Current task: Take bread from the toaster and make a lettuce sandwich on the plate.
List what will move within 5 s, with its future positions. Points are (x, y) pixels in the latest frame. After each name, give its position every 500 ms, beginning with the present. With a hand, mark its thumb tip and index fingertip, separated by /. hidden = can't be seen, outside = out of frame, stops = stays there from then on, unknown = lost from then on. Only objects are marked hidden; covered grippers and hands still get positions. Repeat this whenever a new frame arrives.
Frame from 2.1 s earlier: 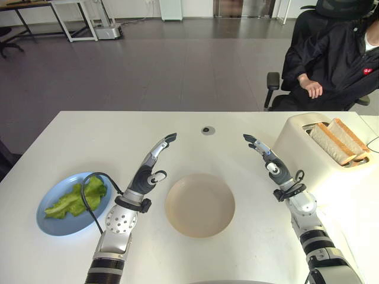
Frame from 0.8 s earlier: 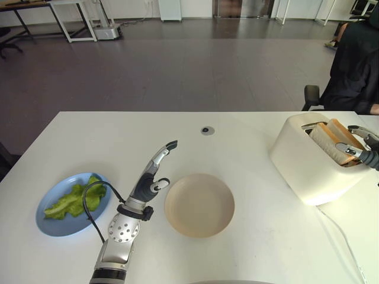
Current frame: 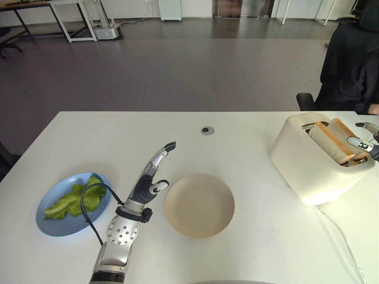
white bread slice: (346, 141) (348, 138) (342, 84) (195, 194) (201, 203) stops
green lettuce leaf: (78, 199) (78, 199) (78, 199) (78, 199) (78, 199) (77, 201) (76, 204) (75, 206) (76, 205) (77, 203) (74, 209)
left robot hand: (168, 183)/(175, 144) (168, 183)/(175, 144) (165, 181)/(171, 141) (127, 175)/(129, 135) (90, 190)/(80, 160) (78, 195)/(69, 171) (71, 199)/(68, 179) (64, 202)/(66, 187) (63, 210)/(63, 194) (63, 218)/(59, 200) (56, 215)/(55, 200)
right robot hand: (348, 140)/(356, 124) (358, 153)/(354, 131) (367, 98)/(366, 86) (205, 191)/(197, 179) (219, 215)/(201, 182) (223, 219)/(203, 182) stops

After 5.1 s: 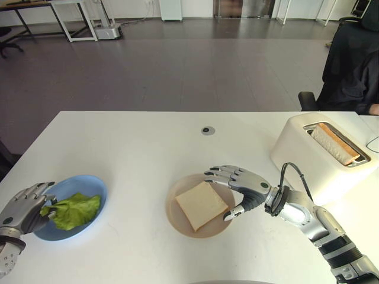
white bread slice: (335, 145) (335, 145) (335, 145) (335, 145) (335, 145) (335, 145) (335, 145) (335, 145) (335, 145) (334, 144) (340, 123)
green lettuce leaf: (73, 211) (133, 192) (195, 201) (208, 202) (211, 201) (211, 202) (204, 205) stops
left robot hand: (54, 214)/(54, 200) (114, 188)/(117, 174) (180, 196)/(184, 180) (191, 200)/(194, 178) (194, 201)/(196, 182) (191, 201)/(195, 188) (183, 203)/(187, 192) (185, 211)/(186, 186) (181, 202)/(182, 164) (177, 193)/(178, 153) (177, 193)/(178, 152)
right robot hand: (224, 220)/(204, 180) (239, 186)/(229, 150) (239, 182)/(230, 148) (236, 185)/(227, 151) (235, 186)/(226, 152) (235, 186)/(226, 152) (235, 186)/(226, 152) (235, 186)/(225, 152) (287, 162)/(290, 126) (327, 145)/(335, 120) (349, 122)/(351, 111)

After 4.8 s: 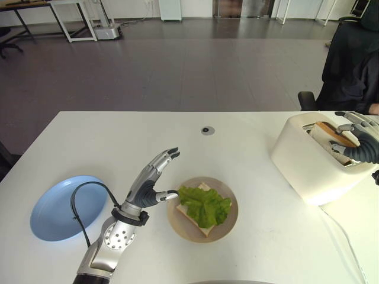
white bread slice: (205, 209) (205, 209) (205, 209) (206, 212) (207, 213) (207, 213) (209, 210) (209, 205) (210, 195) (211, 159) (211, 157)
white bread slice: (333, 144) (323, 114) (219, 171) (205, 198) (204, 195) (203, 201) (206, 201) (208, 196) (209, 186) (210, 150) (211, 149)
green lettuce leaf: (205, 205) (205, 205) (205, 206) (206, 211) (207, 208) (208, 209) (210, 206) (211, 201) (212, 191) (213, 157) (213, 156)
beige plate: (203, 209) (203, 209) (203, 210) (204, 212) (205, 214) (206, 213) (208, 210) (210, 205) (210, 194) (210, 158) (210, 156)
left robot hand: (178, 193)/(179, 153) (174, 191)/(174, 149) (171, 194)/(171, 145) (192, 226)/(199, 175) (195, 236)/(202, 182) (197, 247)/(206, 191) (196, 251)/(207, 200) (195, 225)/(202, 173) (162, 228)/(168, 219) (183, 183)/(187, 167) (185, 199)/(184, 143)
right robot hand: (330, 144)/(338, 131) (340, 109)/(338, 100) (224, 155)/(224, 144) (207, 182)/(207, 173) (207, 177)/(206, 169) (205, 183)/(204, 175) (222, 196)/(216, 183) (266, 219)/(244, 194) (257, 240)/(246, 227) (248, 188)/(241, 173) (269, 168)/(250, 129)

